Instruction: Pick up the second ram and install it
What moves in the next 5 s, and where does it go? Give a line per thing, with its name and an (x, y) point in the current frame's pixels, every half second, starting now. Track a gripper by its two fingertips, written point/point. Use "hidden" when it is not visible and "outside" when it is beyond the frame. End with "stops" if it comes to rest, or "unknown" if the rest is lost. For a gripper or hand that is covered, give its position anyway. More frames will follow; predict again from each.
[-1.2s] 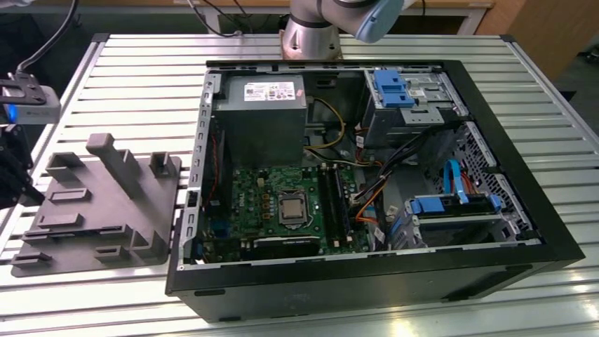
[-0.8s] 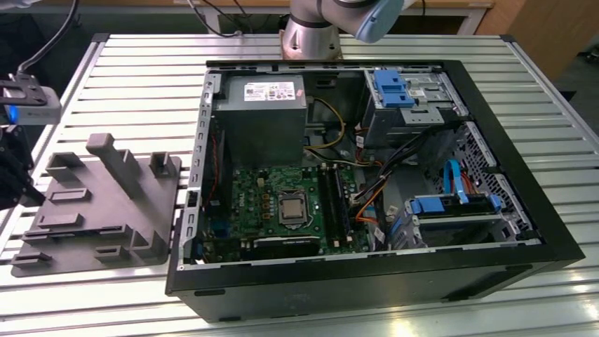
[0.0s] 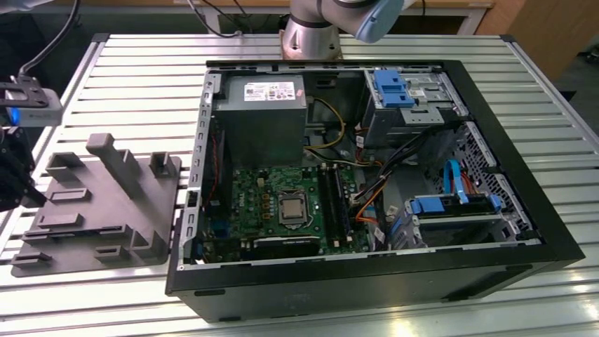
gripper: (38, 208)/(38, 209) (39, 209)/(39, 209) (41, 210)/(40, 211) (42, 211)/(41, 212) (43, 213)/(43, 213) (44, 214)/(44, 214) (45, 214)/(45, 215) (46, 215)/(46, 216) (47, 216)/(47, 217) stops

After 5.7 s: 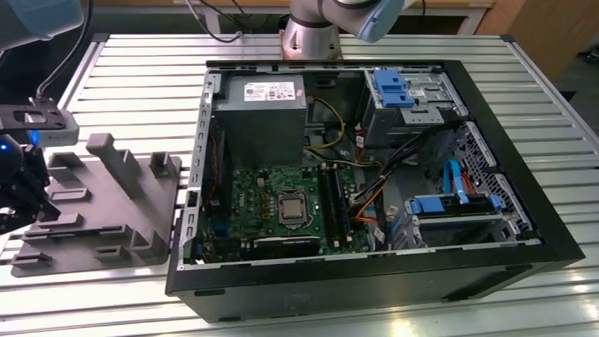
gripper: (53, 222)/(53, 222) (54, 223)/(54, 223) (56, 224)/(56, 225) (57, 226)/(56, 226) (58, 227)/(57, 228) (59, 229)/(59, 229) (60, 231)/(60, 231) (63, 232)/(63, 232) stops

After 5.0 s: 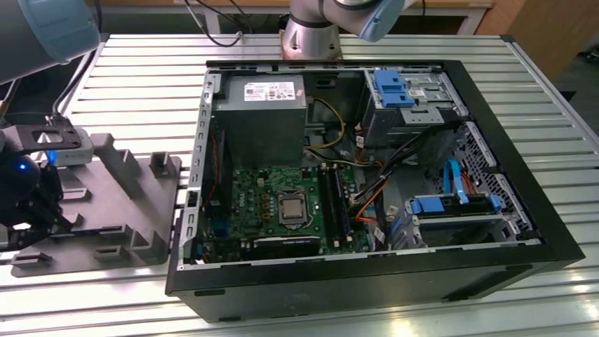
gripper: (66, 234)/(66, 234) (65, 234)/(64, 235) (64, 235)/(64, 235) (64, 235)/(64, 235) (65, 231)/(63, 239) (67, 225)/(60, 246) (67, 225)/(60, 246) (68, 225)/(61, 246) stops

